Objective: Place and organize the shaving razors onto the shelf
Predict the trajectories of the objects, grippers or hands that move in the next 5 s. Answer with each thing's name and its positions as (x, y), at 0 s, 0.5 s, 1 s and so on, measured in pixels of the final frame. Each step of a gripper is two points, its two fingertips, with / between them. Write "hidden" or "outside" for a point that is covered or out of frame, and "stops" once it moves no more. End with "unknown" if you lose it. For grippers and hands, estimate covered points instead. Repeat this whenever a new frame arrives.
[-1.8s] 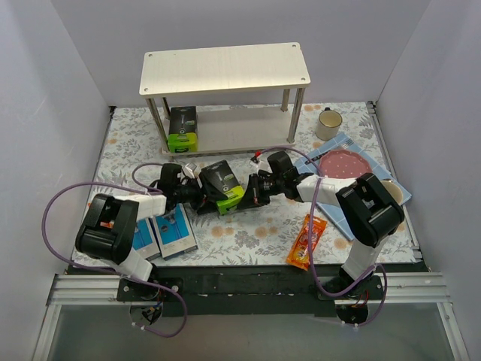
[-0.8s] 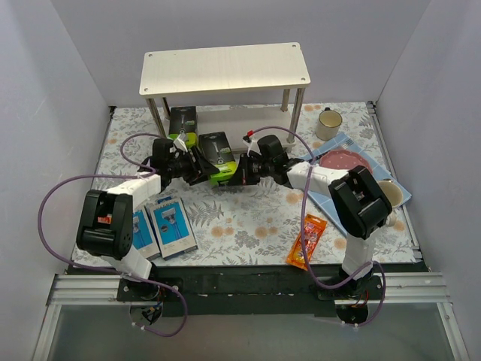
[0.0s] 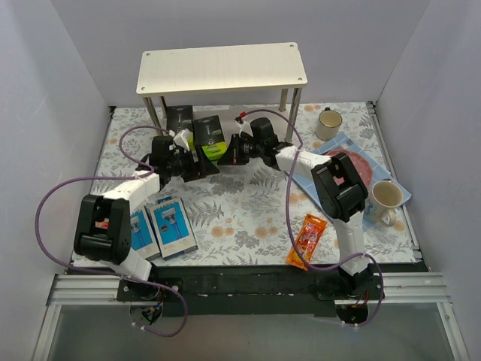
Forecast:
black and green razor box: (210, 138) (208, 131) (207, 128) stops
orange razor packet: (307, 241) (307, 241) (307, 241) (307, 241) (307, 241) (307, 241) (305, 242) (287, 229) (248, 171) (237, 138) (234, 130)
robot's left gripper: (207, 175)/(219, 171) (186, 191)/(197, 188) (174, 192)/(185, 187) (174, 192)/(187, 186) (190, 199)/(200, 191) (191, 196)/(200, 190) (187, 196)/(197, 190) (187, 195)/(196, 187) (185, 190)/(195, 183) (182, 192)/(193, 185) (182, 193)/(193, 185)
robot's right gripper: (218, 163)/(218, 163) (214, 156)/(214, 156) (211, 148)/(211, 148) (217, 162)/(223, 162) (272, 184)/(278, 166) (317, 238)/(302, 218) (315, 245)/(299, 230) (294, 235)/(288, 229) (245, 165)/(247, 159) (243, 140)/(243, 140) (230, 135)/(243, 132)

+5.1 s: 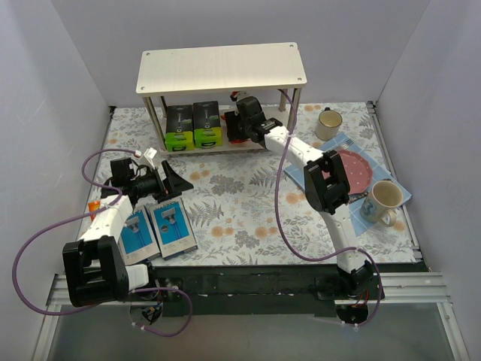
orange razor packet: (102, 223) (102, 223) (102, 223) (102, 223) (102, 223) (102, 223) (102, 222) (102, 220) (102, 220) hidden (104, 185)
robot's left gripper: (182, 192)/(193, 185) (183, 193)/(193, 186) (183, 194)/(193, 186) (181, 193)/(191, 185) (170, 186)/(183, 179) (105, 188)/(132, 184) (92, 223)/(117, 217) (95, 217)/(108, 214) (95, 201)/(114, 198) (97, 220)/(111, 218) (99, 191)/(103, 190)
robot's right gripper: (229, 135)/(242, 132) (230, 136)/(249, 131) (247, 136)/(251, 135) (239, 135)/(243, 133) (234, 137)/(238, 136) (247, 145)/(261, 139) (256, 161)/(270, 153) (260, 166)/(273, 158) (260, 168)/(274, 159) (263, 172)/(277, 163) (271, 172)/(286, 164)

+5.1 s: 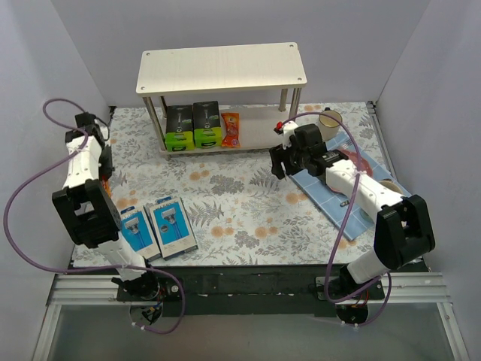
orange razor packet: (104, 185) (187, 191) (215, 203) (226, 207) (227, 205) (228, 202) (247, 166) (259, 139) (256, 134) (254, 131) (251, 131)
robot's left gripper: (104, 180)/(107, 180) (185, 192)/(186, 192) (212, 207)/(213, 206) (214, 196)/(229, 190) (176, 210)/(187, 199) (168, 206)/(179, 195) stops
robot's right gripper: (272, 171)/(287, 163) (281, 170)/(296, 163) (283, 173)/(298, 165) (264, 190)/(276, 179) (242, 216)/(253, 205) (236, 212)/(236, 212) (252, 173)/(252, 173) (256, 144)/(256, 144) (256, 146)/(256, 146) (260, 143)/(264, 140) (261, 142)/(262, 141)

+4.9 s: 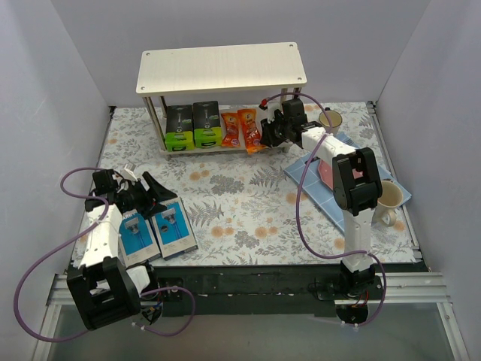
blue razor box: (173, 228) (173, 228) (173, 228) (173, 228) (172, 228) (181, 227) (231, 215) (233, 216) (226, 221) stops
robot's left gripper: (167, 207)/(176, 195) (165, 206)/(174, 194) (155, 200)/(168, 186) (155, 221)/(168, 203) (151, 224)/(167, 208) (163, 230)/(180, 217) (220, 203)/(231, 186) (200, 199)/(218, 192) (189, 190)/(190, 189) (187, 194)/(189, 193) (199, 211)/(204, 210)
robot's right gripper: (262, 142)/(263, 141) (258, 139)/(259, 139) (264, 147)/(272, 143) (241, 199)/(249, 190) (238, 199)/(246, 190) (237, 198)/(246, 188) (241, 201)/(249, 191) (251, 217)/(262, 204) (235, 211)/(238, 203) (229, 209)/(230, 193) (246, 244)/(250, 238)

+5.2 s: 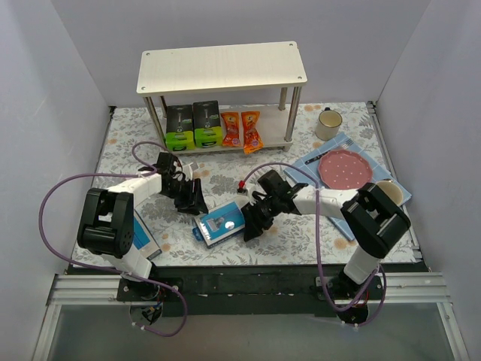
blue razor box: (222, 223) (225, 217) (226, 216) (227, 215) (229, 209) (230, 205) (228, 203) (226, 173) (213, 187) (184, 199) (170, 205)
robot's left gripper: (200, 213)/(208, 211) (201, 215)/(214, 210) (209, 230)/(222, 218) (211, 236)/(223, 222) (215, 235)/(228, 219) (223, 230)/(236, 214) (225, 218)/(231, 215) (221, 181)/(226, 183) (191, 99)/(197, 104) (188, 135)/(199, 143) (160, 181)/(174, 199)
robot's right gripper: (244, 239)/(249, 234) (245, 210)/(252, 207) (251, 226)/(260, 222) (247, 222)/(254, 222) (252, 224)/(252, 224) (252, 221)/(252, 221) (252, 215)/(254, 216) (271, 199)/(274, 198) (277, 204)/(280, 202) (280, 208)/(284, 206) (276, 206)/(281, 204)

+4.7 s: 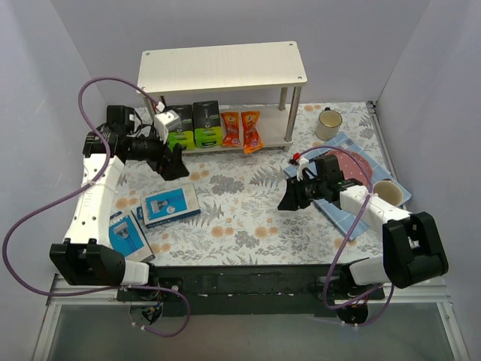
blue razor box: (170, 205) (170, 206) (179, 212) (201, 225) (220, 233) (220, 231) (224, 217) (214, 160) (179, 95) (157, 60) (164, 68)
robot's left gripper: (175, 157)/(190, 173) (147, 182)/(163, 197) (158, 198)/(170, 208) (190, 221)/(200, 225) (207, 224)/(220, 220) (203, 242)/(219, 232) (219, 229)/(224, 223) (219, 198)/(221, 197) (174, 104)/(174, 103) (156, 72)/(155, 71) (157, 73)/(157, 73)
robot's right gripper: (278, 207)/(282, 205) (275, 208)/(279, 206) (274, 211)/(278, 209) (252, 231)/(256, 229) (236, 230)/(242, 230) (236, 221)/(238, 221) (241, 218)/(245, 219) (270, 191)/(275, 190) (274, 194)/(279, 193) (278, 204)/(284, 203) (280, 205)/(286, 203)

